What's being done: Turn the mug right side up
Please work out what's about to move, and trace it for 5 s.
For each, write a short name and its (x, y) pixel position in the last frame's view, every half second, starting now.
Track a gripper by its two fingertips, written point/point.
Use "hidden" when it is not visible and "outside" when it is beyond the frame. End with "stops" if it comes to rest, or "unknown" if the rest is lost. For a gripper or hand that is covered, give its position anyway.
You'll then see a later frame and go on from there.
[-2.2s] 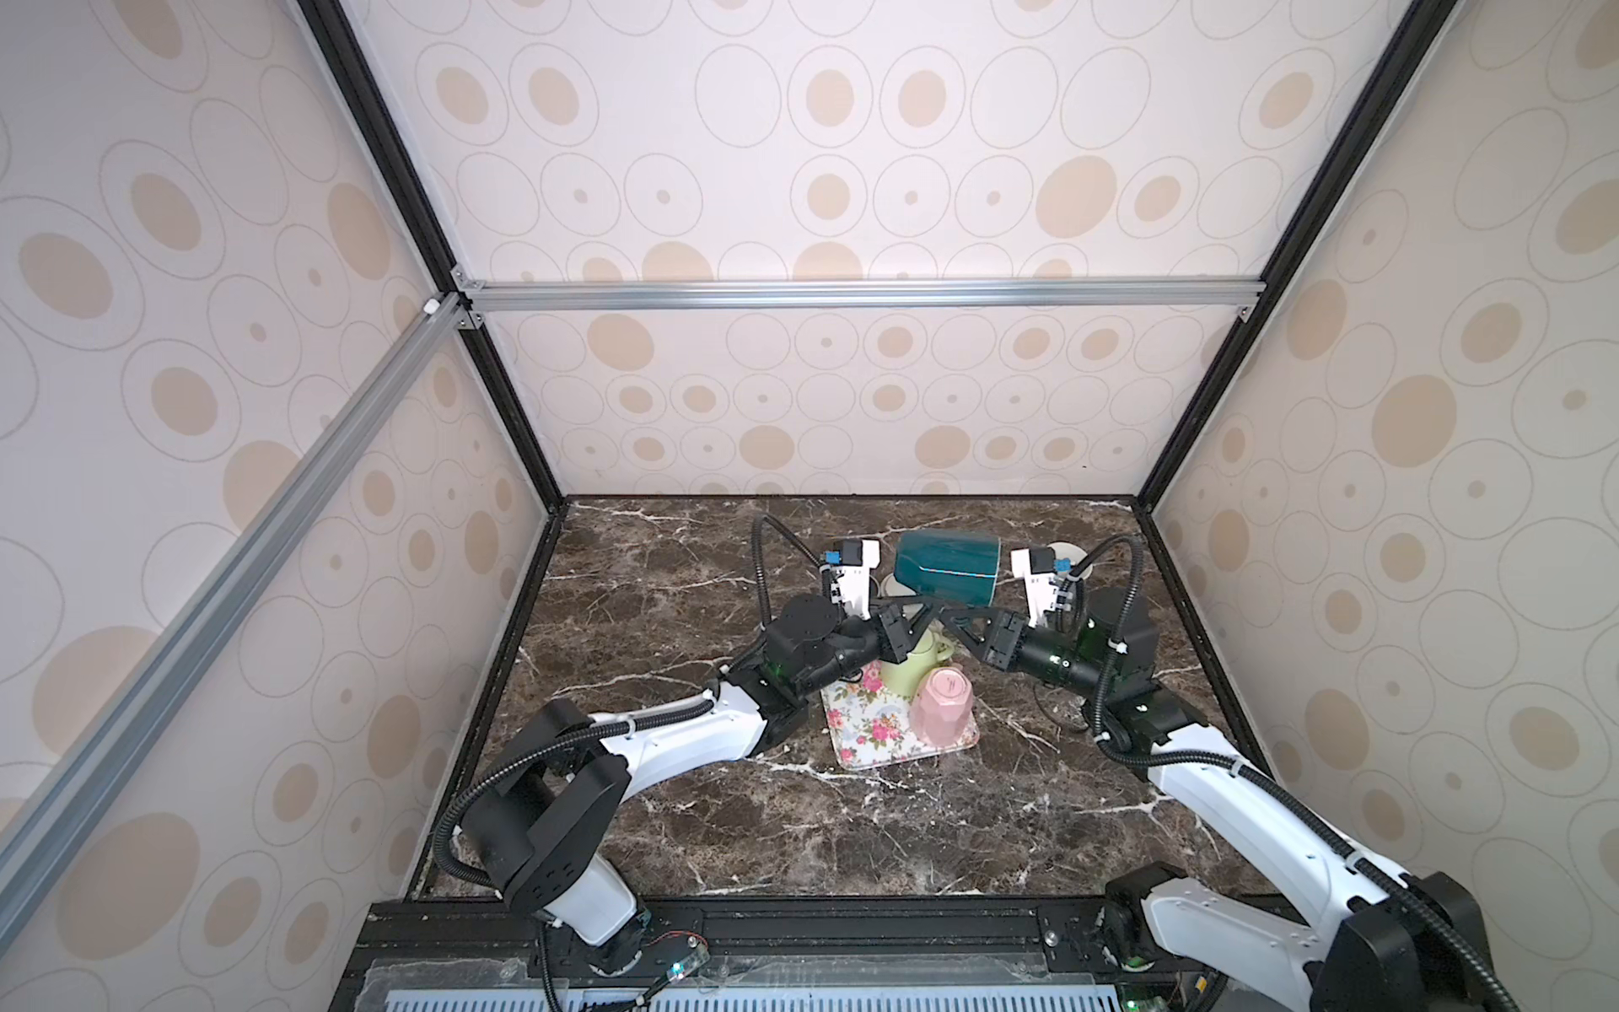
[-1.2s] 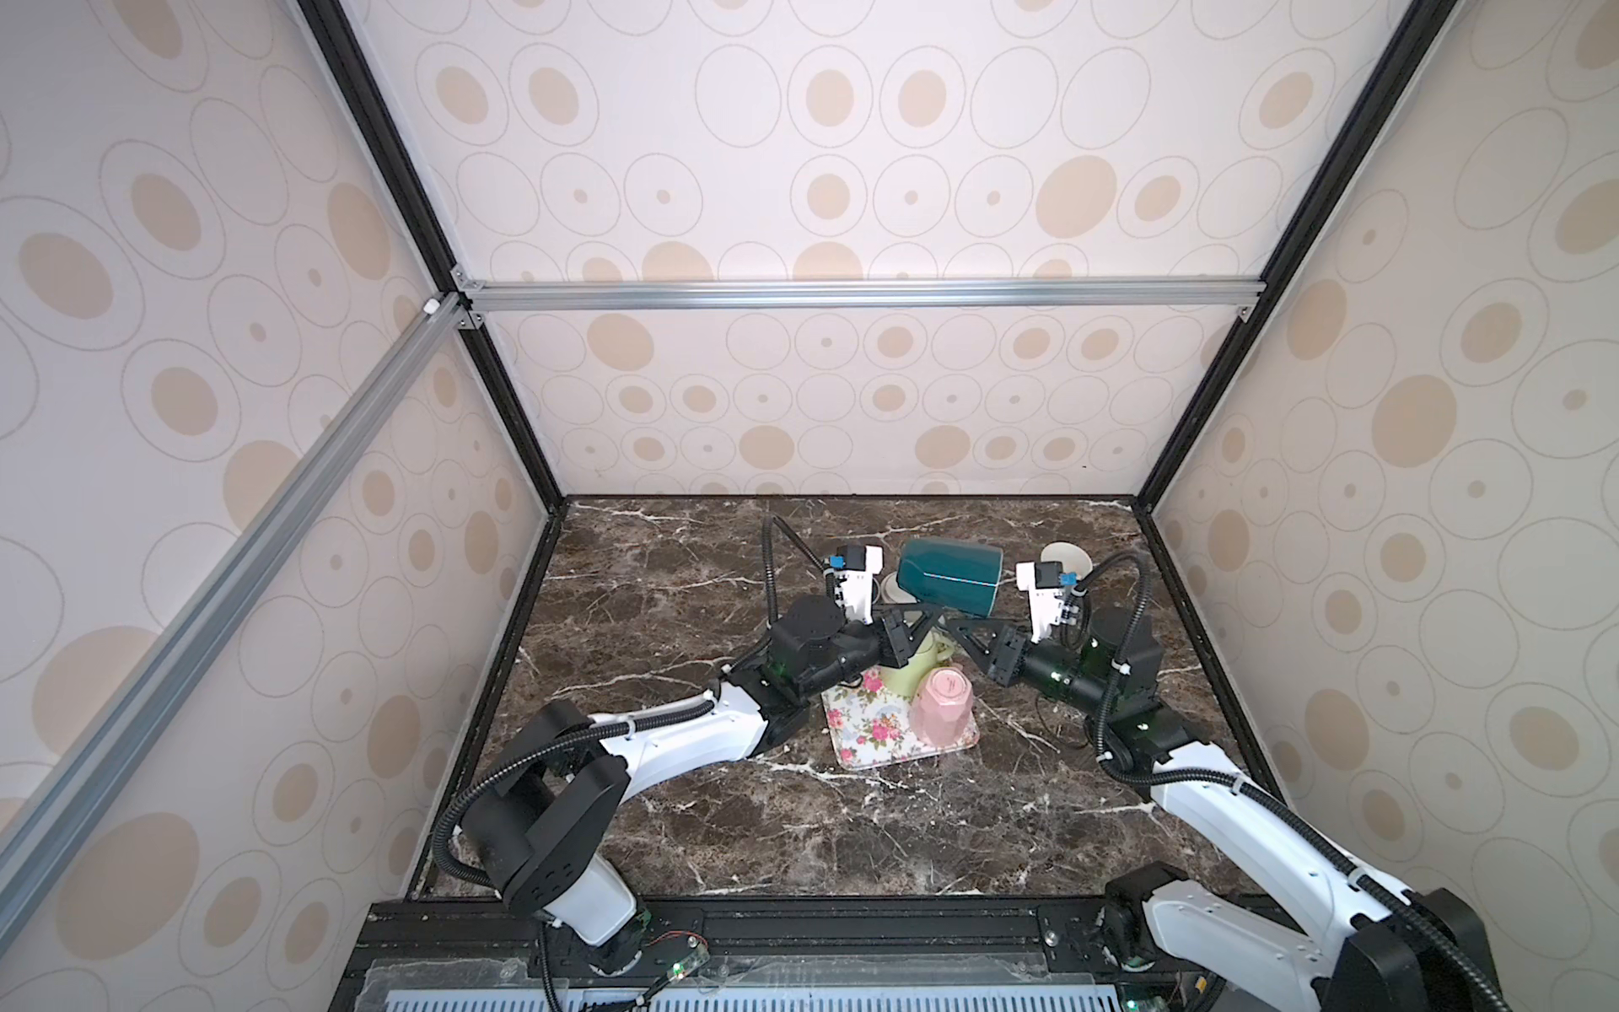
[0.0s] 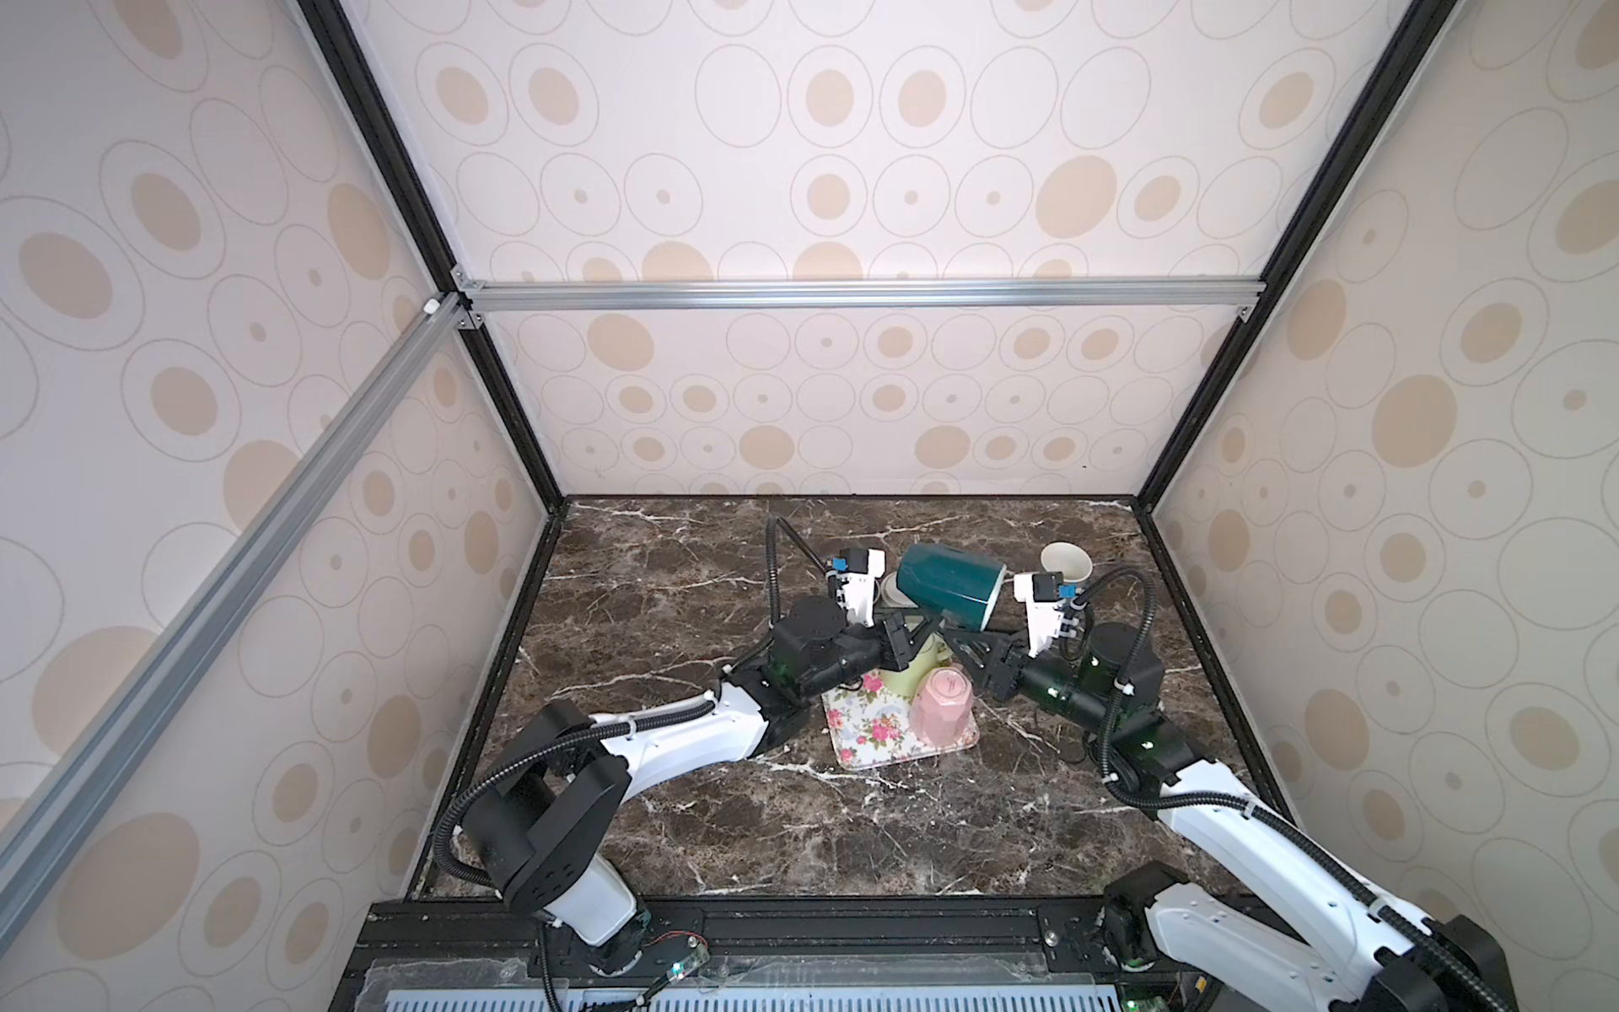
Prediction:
teal mug: (949, 587) (945, 590) (945, 592) (948, 592) (954, 593) (961, 601) (965, 606) (976, 599) (997, 593) (1006, 595) (1011, 597)
left gripper: (941, 615)/(936, 625) (940, 618)/(934, 628) (939, 621)/(934, 631) (940, 622)/(937, 632) (941, 625)/(940, 639) (938, 627)/(946, 648) (936, 623)/(947, 647) (933, 617)/(941, 644) (928, 613)/(917, 654) (911, 617)/(890, 669) (903, 621)/(883, 674)
right gripper: (941, 622)/(941, 635) (940, 626)/(941, 637) (941, 628)/(942, 639) (945, 630)/(946, 640) (955, 631)/(956, 641) (971, 639)/(970, 649) (976, 644)/(974, 654) (985, 639)/(982, 649) (1001, 628)/(997, 638) (1008, 625)/(1002, 635) (1004, 613)/(995, 630)

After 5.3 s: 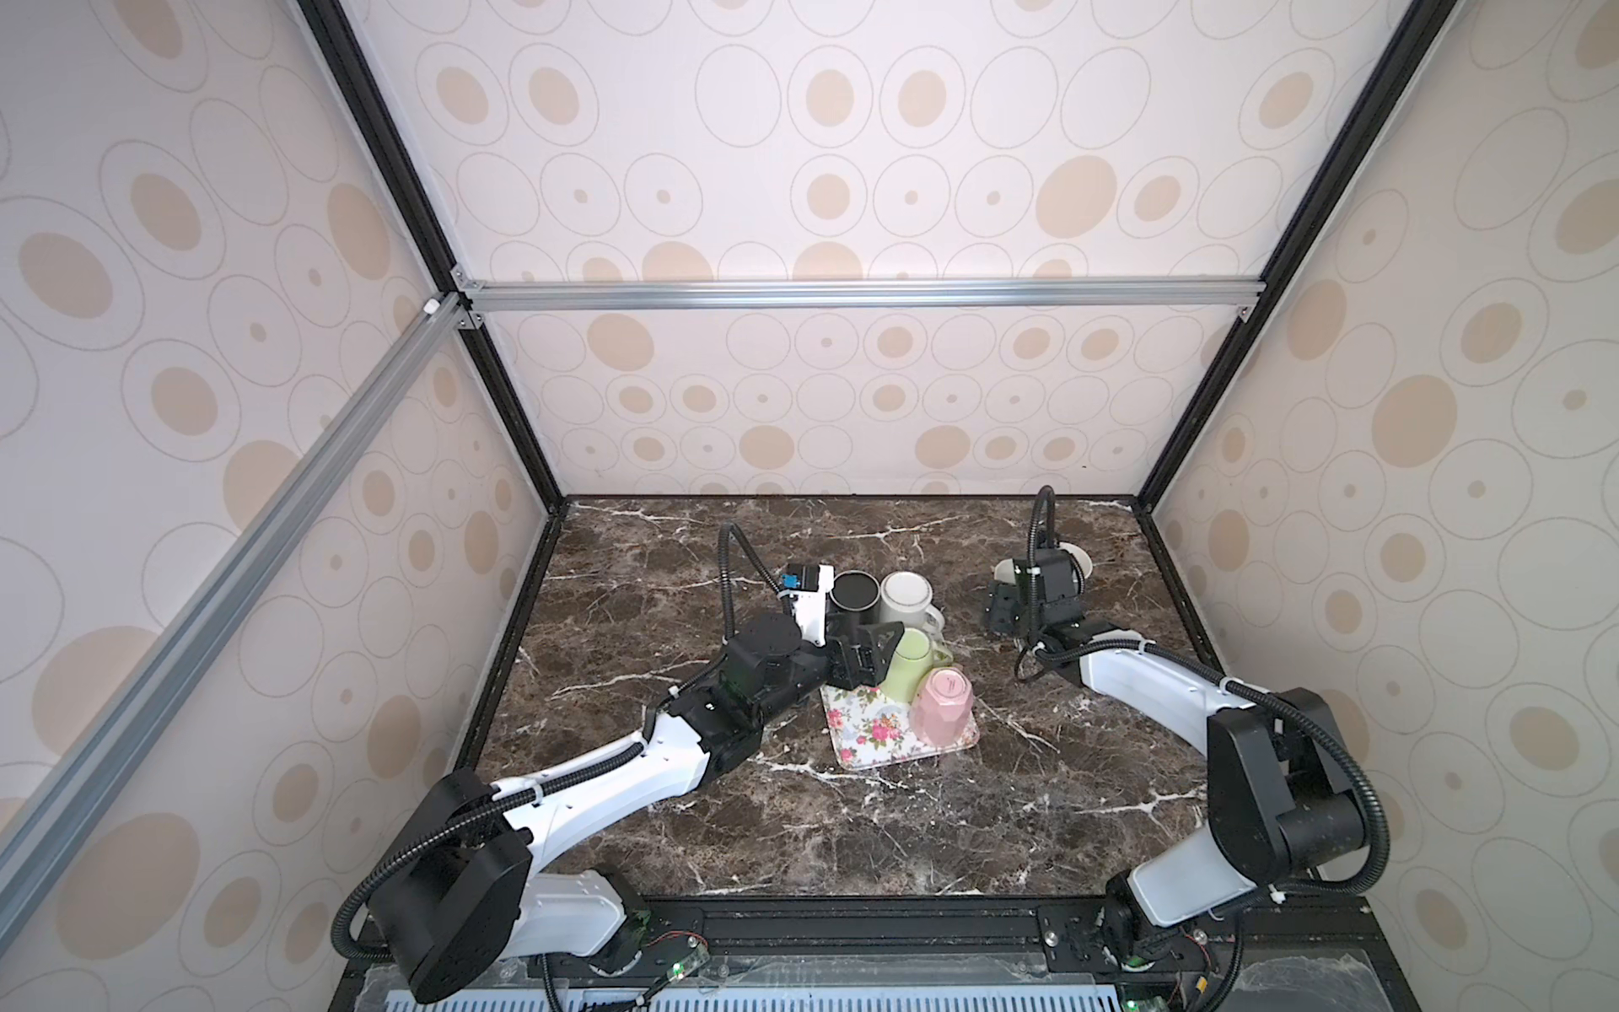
left gripper: (903, 622)/(883, 676) (903, 632)/(885, 678) (875, 630)/(870, 670) (859, 624)/(851, 662) (845, 622)/(835, 660) (845, 622)/(832, 658) (850, 625)/(835, 655) (856, 625)/(837, 655) (862, 625)/(842, 653) stops
right gripper: (999, 602)/(989, 625) (1002, 587)/(989, 625) (1009, 625)/(1002, 665) (1021, 651)/(1011, 687) stops

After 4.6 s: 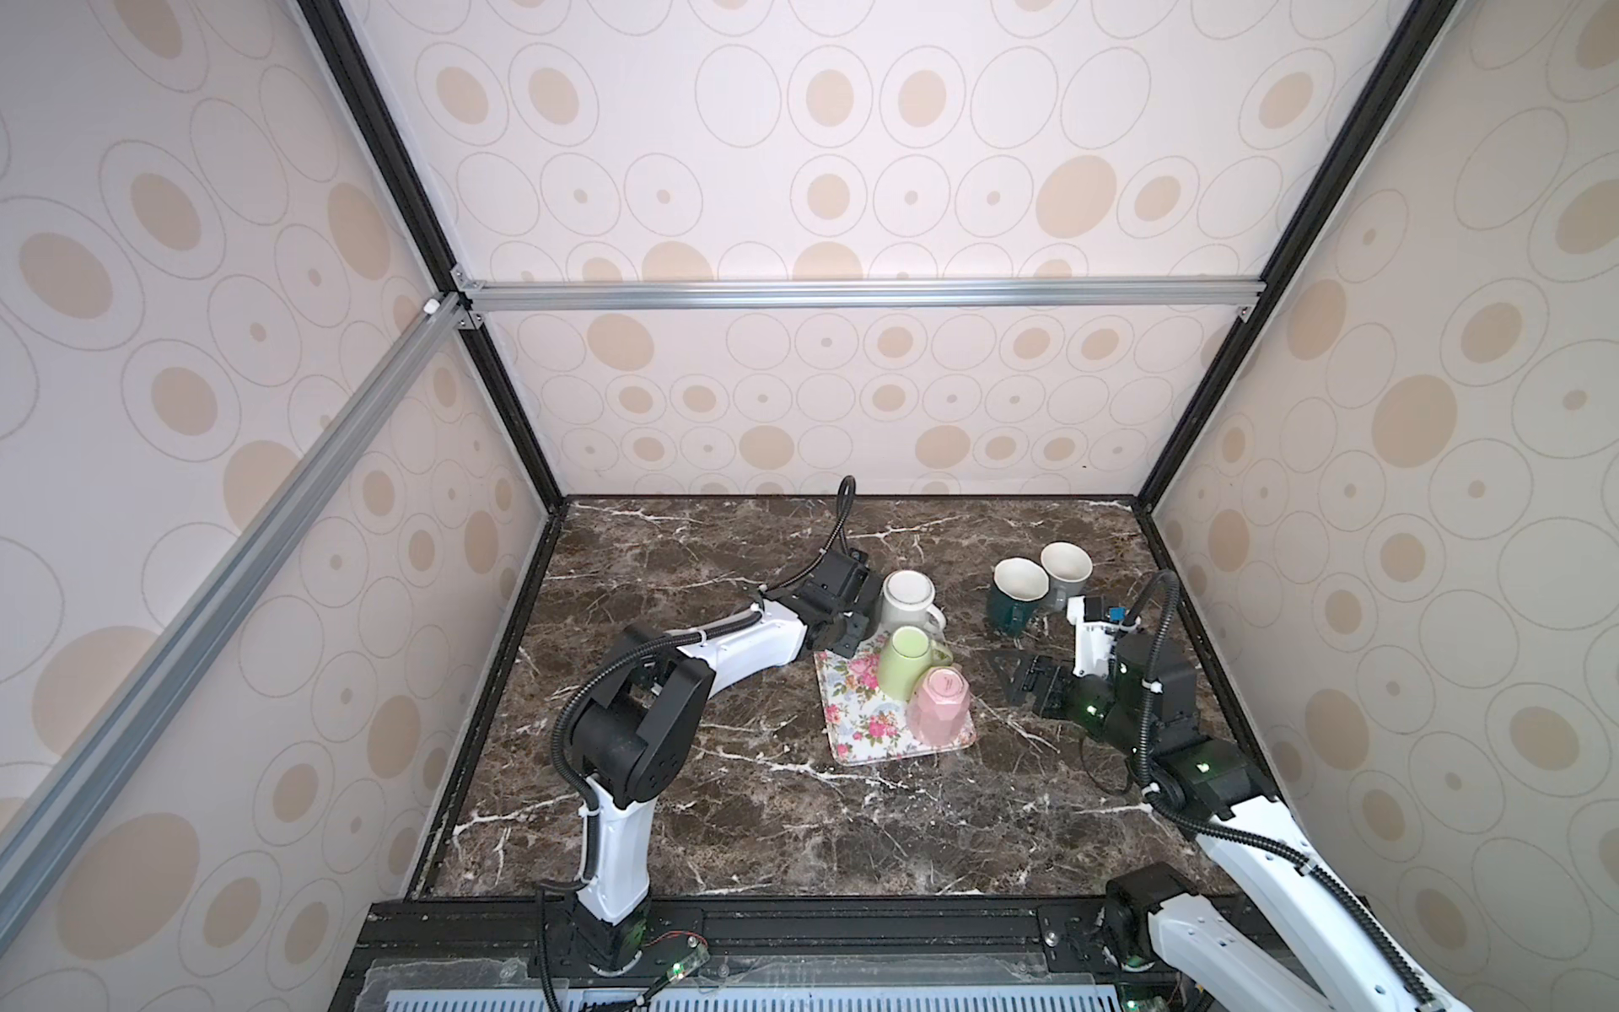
black mug: (858, 602) (859, 601) (859, 600) (850, 602) (845, 604) (845, 595) (861, 586) (881, 576) (903, 567) (929, 566) (964, 577)
left gripper: (865, 630)/(850, 653) (865, 630)/(851, 651) (865, 630)/(852, 650) (854, 636)/(844, 653) (845, 645)/(837, 660) (842, 635)/(835, 650) (853, 624)/(847, 638) (871, 614)/(866, 627) (894, 605)/(889, 618) (920, 603)/(915, 615) (951, 610)/(946, 622)
right gripper: (1022, 653)/(1012, 688) (1022, 654)/(1012, 689) (1022, 655)/(1012, 691) (1022, 658)/(1012, 694) (1019, 660)/(1007, 699) (1017, 663)/(1002, 703) (1013, 663)/(996, 703) (999, 659)/(990, 700) (977, 654)/(983, 694) (964, 647)/(980, 686) (964, 638)/(984, 673)

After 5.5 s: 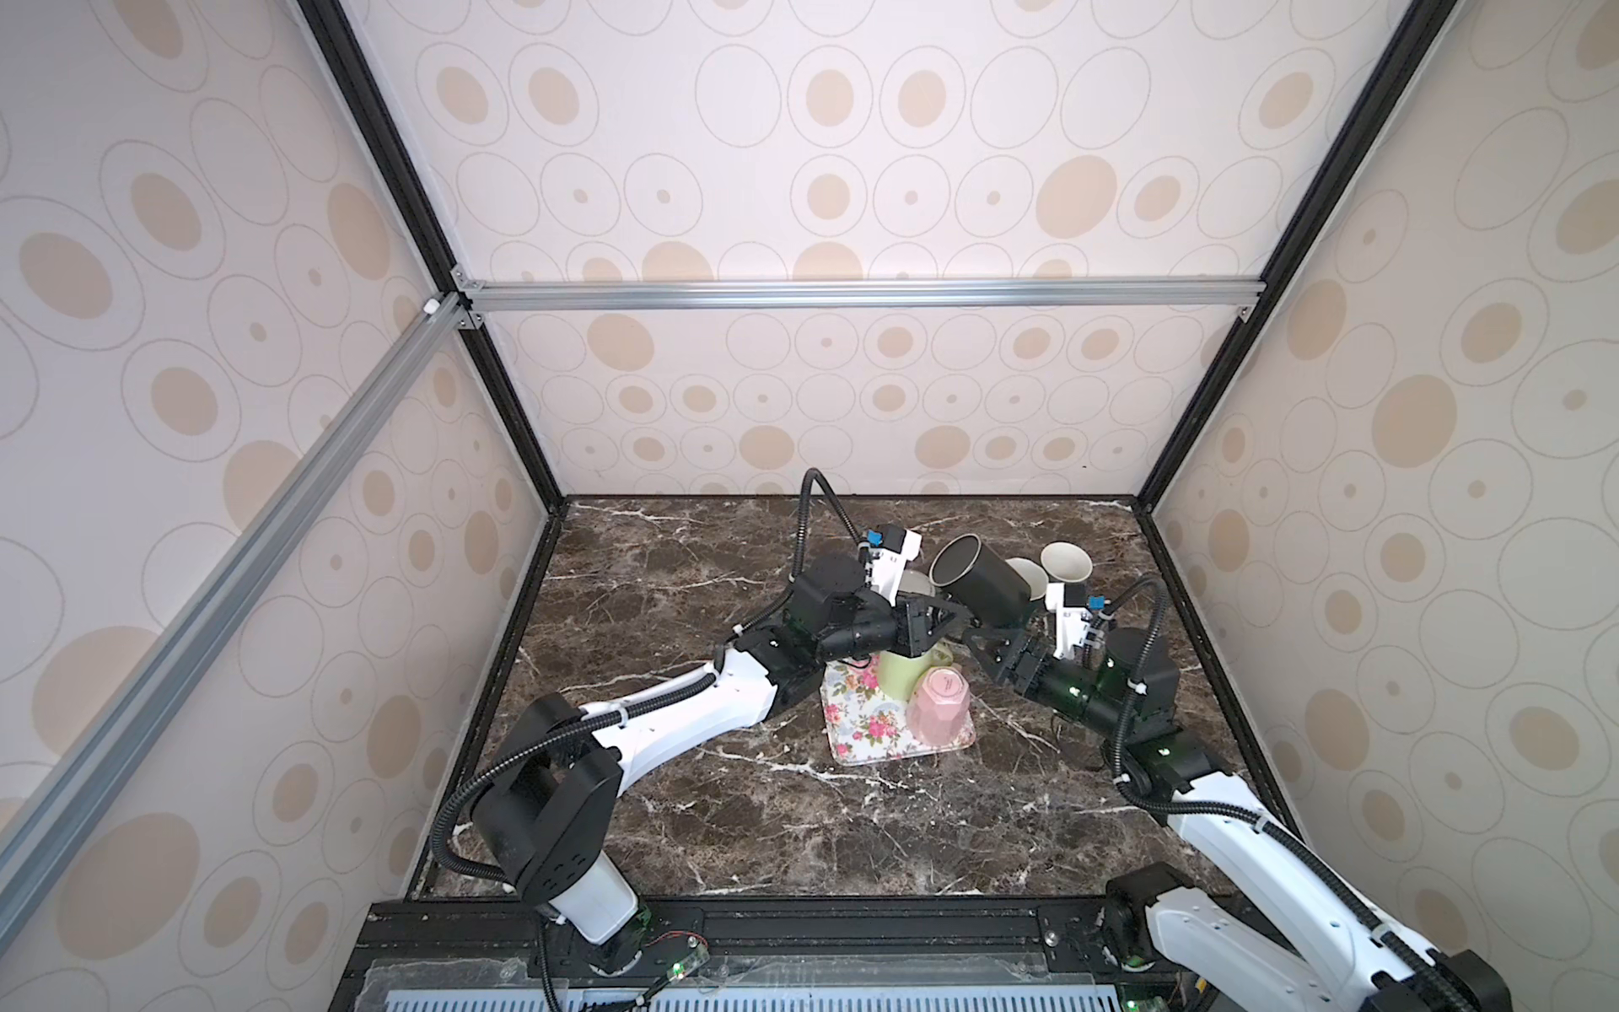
right gripper: (966, 630)/(981, 663) (969, 627)/(981, 655) (976, 625)/(984, 650) (974, 622)/(981, 650) (971, 626)/(977, 652) (970, 627)/(975, 653) (970, 626)/(973, 649) (965, 621)/(965, 639) stops

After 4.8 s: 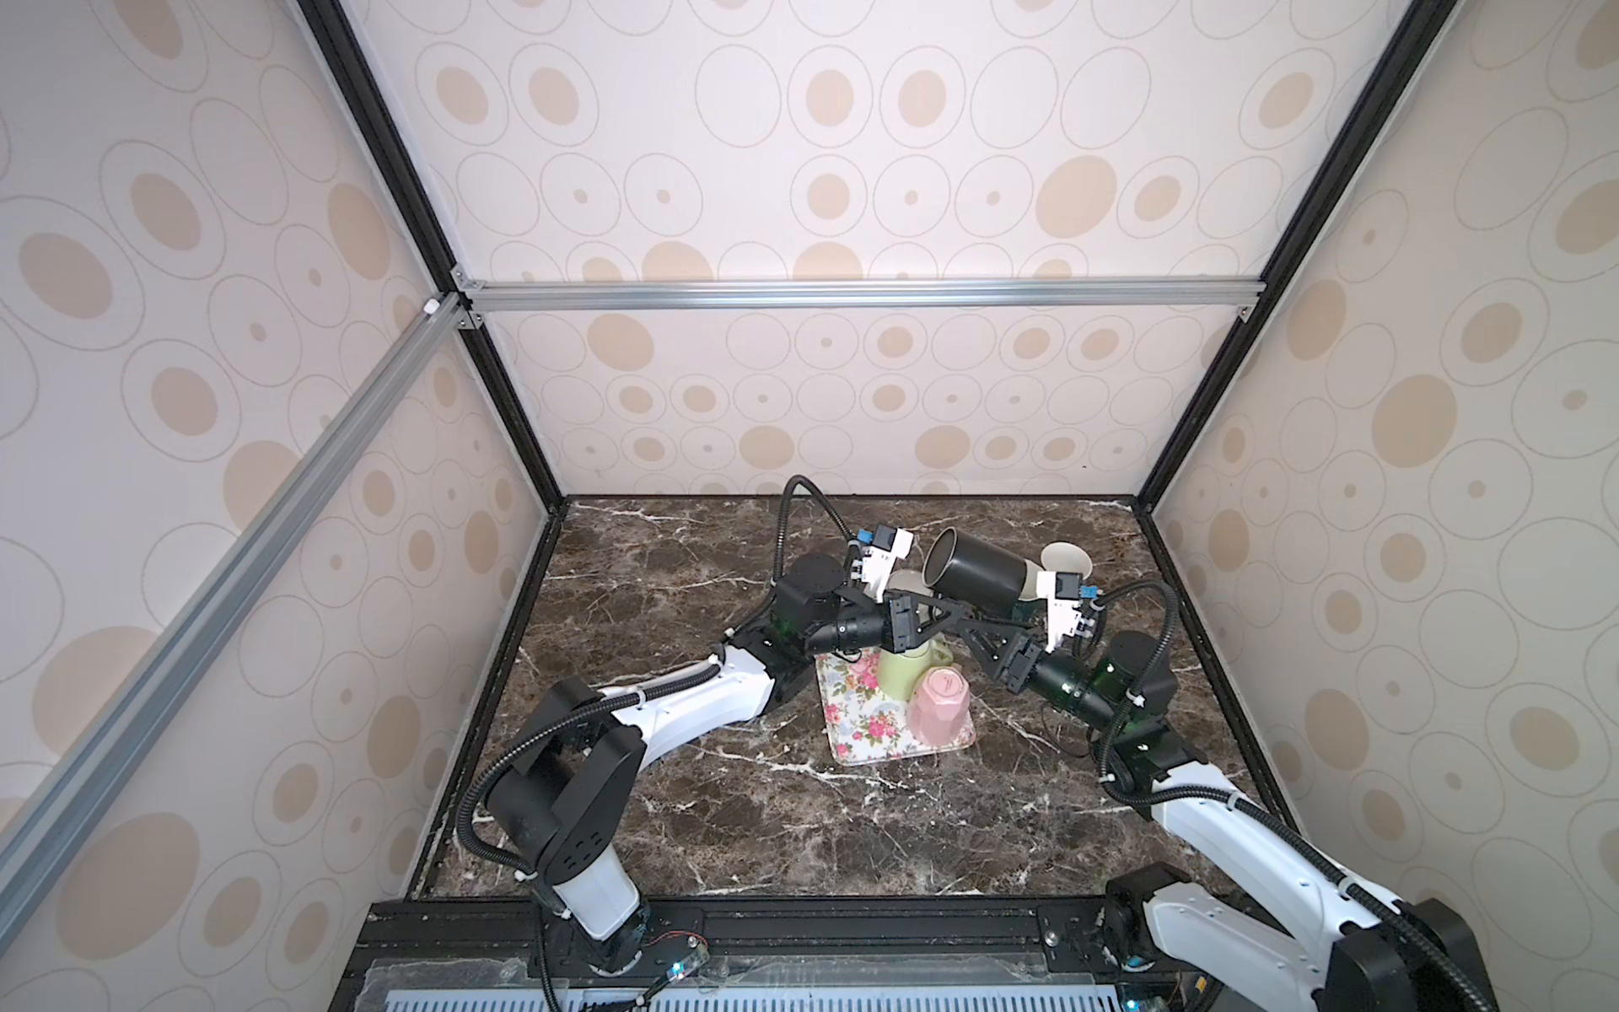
black mug: (976, 574) (978, 574) (980, 574) (978, 575) (973, 577) (969, 577) (972, 578) (986, 581) (999, 584) (1004, 584) (1017, 587)
left gripper: (969, 607)/(964, 617) (970, 607)/(965, 617) (972, 607)/(967, 617) (973, 608)/(968, 618) (968, 610)/(964, 624) (962, 610)/(962, 629) (956, 610)/(957, 633) (950, 610)/(945, 635) (944, 610)/(934, 638) (939, 602)/(921, 638) (918, 602)/(893, 645)
right gripper: (964, 617)/(961, 630) (965, 617)/(963, 630) (967, 617)/(965, 630) (968, 618)/(966, 630) (967, 620)/(964, 630) (968, 618)/(966, 628) (973, 618)/(971, 628) (985, 620)/(983, 630) (997, 622)/(994, 632) (1007, 622)/(1002, 632) (1027, 627)/(1022, 638)

